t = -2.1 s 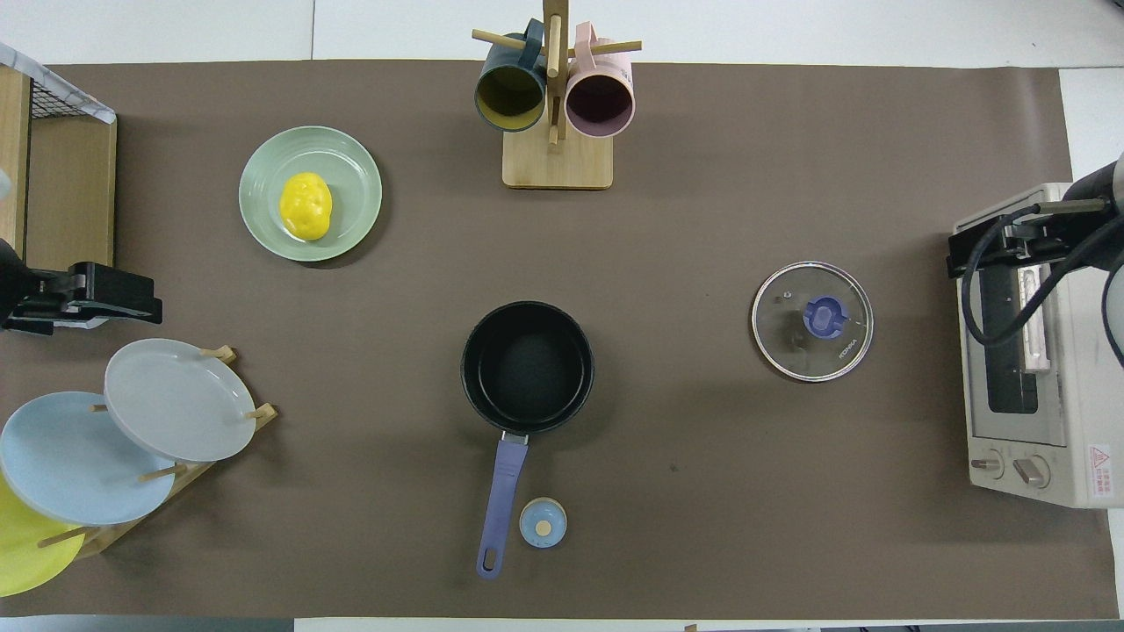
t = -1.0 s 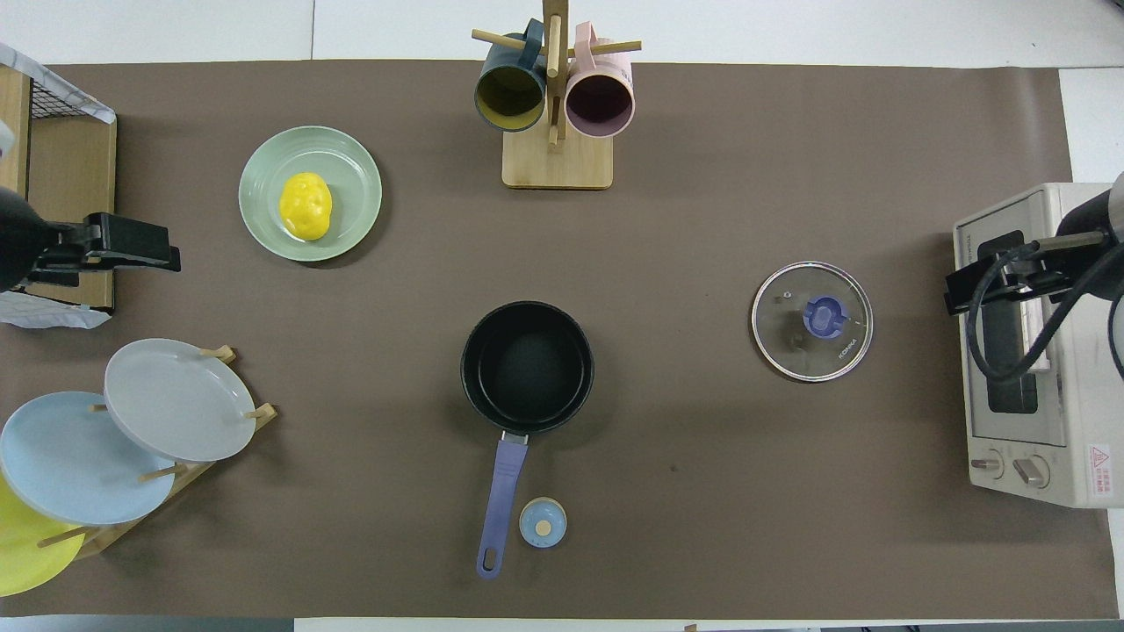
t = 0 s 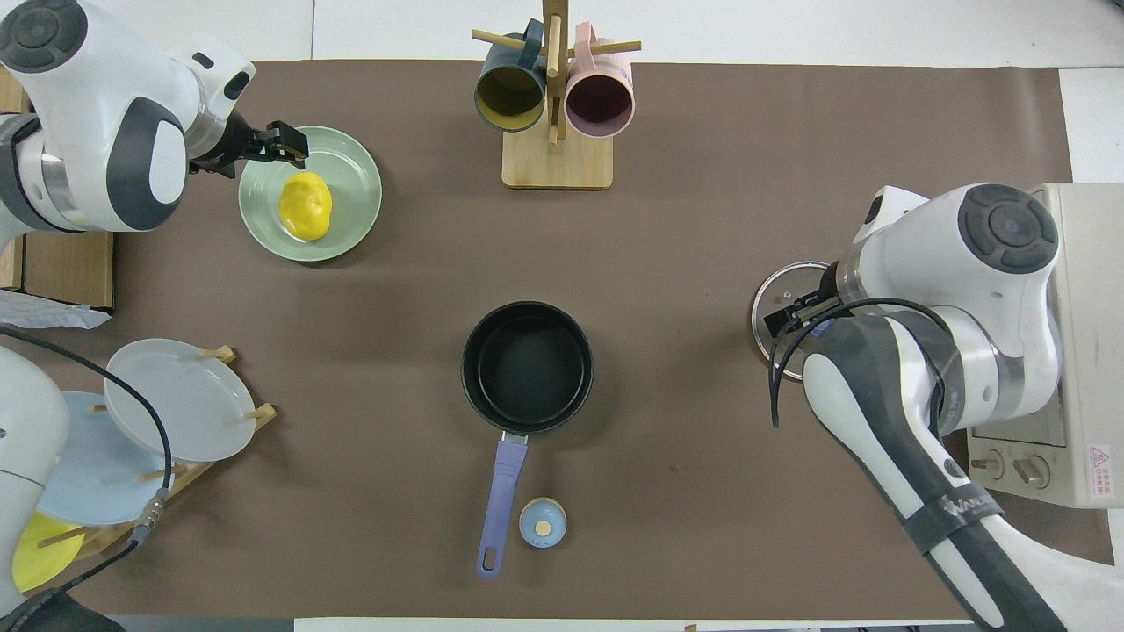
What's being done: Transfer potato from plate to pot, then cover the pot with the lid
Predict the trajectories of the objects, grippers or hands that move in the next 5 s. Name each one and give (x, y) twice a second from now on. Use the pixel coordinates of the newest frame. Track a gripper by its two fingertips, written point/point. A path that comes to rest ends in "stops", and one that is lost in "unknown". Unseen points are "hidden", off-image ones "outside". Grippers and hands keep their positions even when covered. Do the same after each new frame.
yellow potato: (306, 205) (306, 205) (306, 205) (302, 208) (283, 206) (337, 252) (467, 347) (526, 391) stops
glass lid with blue knob: (811, 321) (811, 321) (811, 321) (811, 321) (811, 321) (811, 321) (817, 319) (829, 318) (828, 321) (814, 317) (789, 316)
robot's left gripper: (296, 158)/(232, 168) (316, 177)/(255, 185) (326, 189)/(267, 196) (319, 192)/(277, 197) (304, 178)/(261, 184) (347, 209)/(292, 221) (503, 324)/(451, 330) (550, 368)/(504, 367) stops
robot's right gripper: (838, 296)/(777, 323) (852, 295)/(791, 320) (860, 305)/(801, 325) (852, 311)/(797, 328) (842, 314)/(799, 328) (841, 316)/(801, 329) (843, 310)/(802, 324) (864, 310)/(819, 326) (858, 315)/(812, 332) (845, 309)/(797, 325) (825, 306)/(776, 323)

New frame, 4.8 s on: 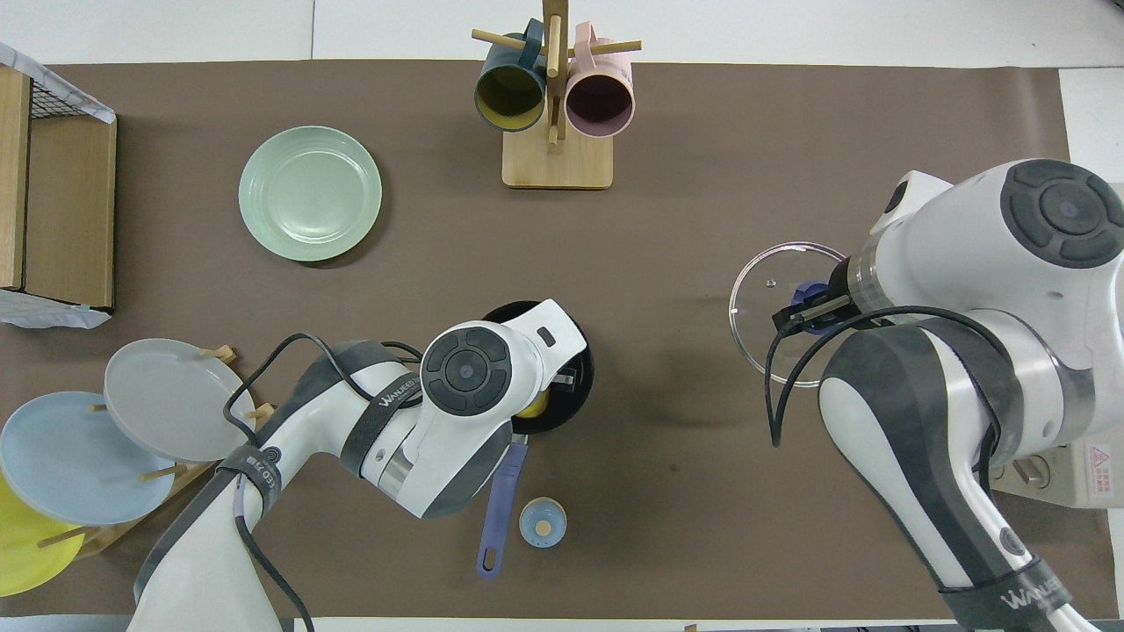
glass lid with blue knob: (801, 314) (777, 319) (770, 321) (768, 321) (661, 343) hidden hidden hidden hidden hidden hidden
robot's left gripper: (548, 371)/(506, 365) (549, 371)/(505, 365) (555, 370)/(495, 362) (491, 335)/(415, 332) (295, 290)/(209, 300) (195, 298)/(106, 308) (168, 284)/(74, 290) (162, 303)/(67, 307) (135, 285)/(36, 292) stops
robot's right gripper: (835, 305)/(787, 323) (810, 311)/(760, 327) (804, 313)/(754, 329) (801, 313)/(752, 329) (688, 339)/(638, 353) (566, 360)/(514, 369) (544, 344)/(495, 351) (544, 350)/(495, 357) (544, 361)/(496, 367) (548, 367)/(500, 374) (549, 370)/(501, 375)

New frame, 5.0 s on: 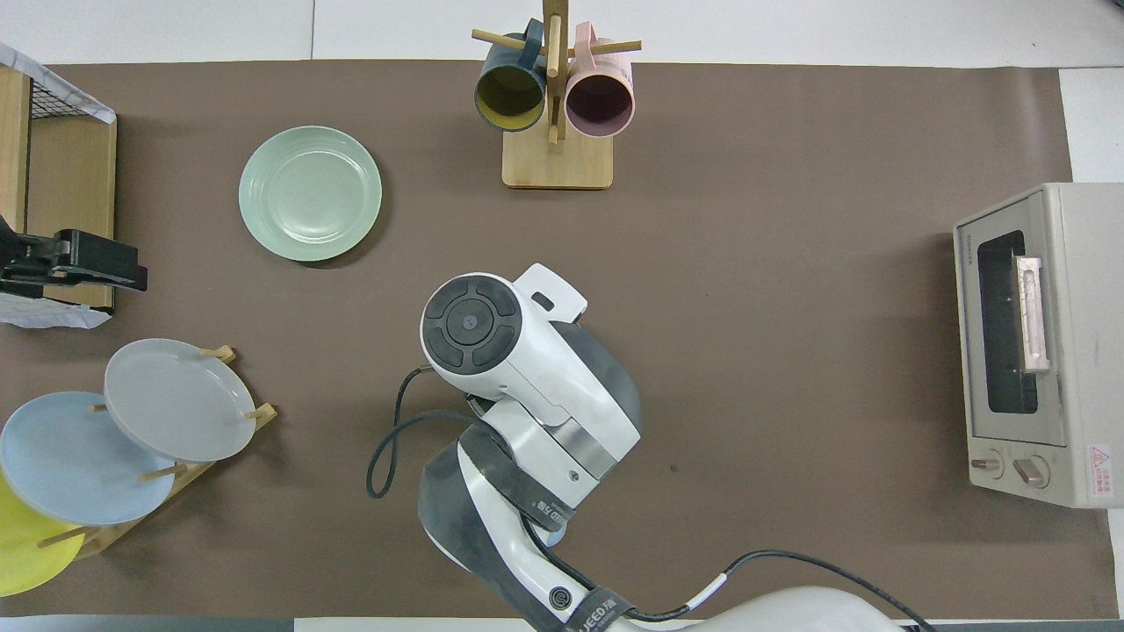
robot's right gripper: (549, 370)/(501, 375) (549, 369)/(502, 374) (565, 358)/(494, 364) (615, 326)/(535, 326) (857, 284)/(761, 289) (1014, 283)/(914, 292) (1015, 303)/(914, 314) (1033, 308)/(932, 315) (1047, 311)/(947, 315) stops

